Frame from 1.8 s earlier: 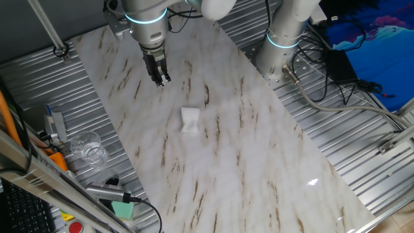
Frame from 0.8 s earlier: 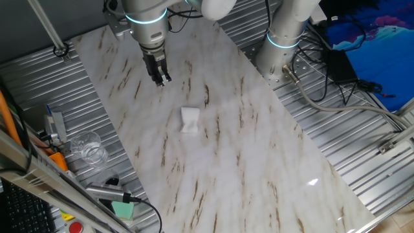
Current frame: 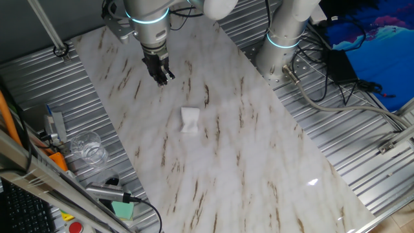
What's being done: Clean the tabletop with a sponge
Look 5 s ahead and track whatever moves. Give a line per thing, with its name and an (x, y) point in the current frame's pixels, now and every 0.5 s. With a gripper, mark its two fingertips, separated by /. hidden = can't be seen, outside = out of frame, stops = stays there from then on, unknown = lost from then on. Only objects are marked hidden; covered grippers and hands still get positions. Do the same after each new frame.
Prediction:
gripper: (161, 85)/(161, 85) (160, 87)/(160, 87) (152, 86)/(152, 86) stops

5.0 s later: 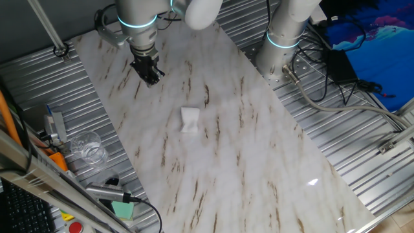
gripper: (150, 86)/(150, 86) (151, 87)/(151, 87) (151, 87)/(151, 87) (151, 87)/(151, 87) (152, 90)/(152, 90) (165, 107)/(165, 107) (177, 117)/(177, 117) (177, 116)/(177, 116) (177, 116)/(177, 116) (177, 116)/(177, 116) (180, 120)/(180, 120)

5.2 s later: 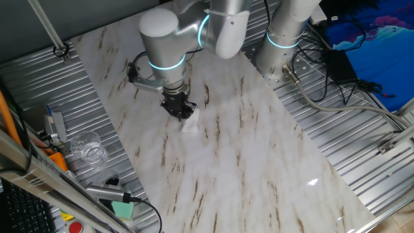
white sponge: (190, 120) (190, 120) (190, 120) (188, 121) (182, 128) (174, 139) (168, 149) (166, 155) (175, 146) (180, 134) (189, 129)
gripper: (184, 120)/(182, 120) (190, 125)/(180, 123) (191, 129)/(177, 126) (182, 129)/(180, 128) (176, 132)/(176, 132) (169, 146)/(169, 146) (164, 157)/(164, 157) (160, 163)/(160, 163) (163, 148)/(163, 148) (169, 132)/(169, 132) (178, 122)/(178, 122)

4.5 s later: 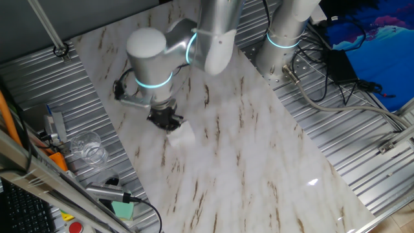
white sponge: (180, 134) (189, 129) (197, 124) (199, 132) (201, 140) (202, 144) (199, 143) (196, 141) (191, 135) (185, 128) (183, 123)
gripper: (169, 132)/(169, 132) (178, 122)/(178, 122) (189, 120)/(189, 120) (190, 130)/(190, 130) (191, 140)/(191, 140) (190, 149)/(190, 149) (189, 148)/(189, 148) (185, 142)/(185, 142) (178, 134)/(178, 134) (173, 126)/(173, 126) (173, 121)/(173, 121)

